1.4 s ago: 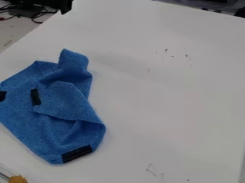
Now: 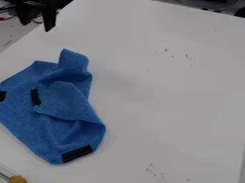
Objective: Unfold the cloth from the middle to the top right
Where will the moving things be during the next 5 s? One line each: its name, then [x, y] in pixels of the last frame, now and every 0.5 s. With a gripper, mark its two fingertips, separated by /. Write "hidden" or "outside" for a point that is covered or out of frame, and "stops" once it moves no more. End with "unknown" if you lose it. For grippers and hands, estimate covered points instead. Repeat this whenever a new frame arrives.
blue cloth with black tape patches: [54, 107] [54, 107] [54, 107] [54, 107] [54, 107] [54, 106] [56, 105] [59, 102] [62, 99] [68, 99] [73, 99]
black robot gripper: [25, 25]/[47, 32] [23, 44]/[49, 48] [32, 79]/[60, 80] [30, 84]/[57, 85] [30, 87]/[56, 88] [37, 86]/[49, 88] [49, 81]/[57, 82] [74, 65]/[80, 67] [98, 50]/[104, 52] [115, 59]/[121, 60] [128, 65]/[134, 66]

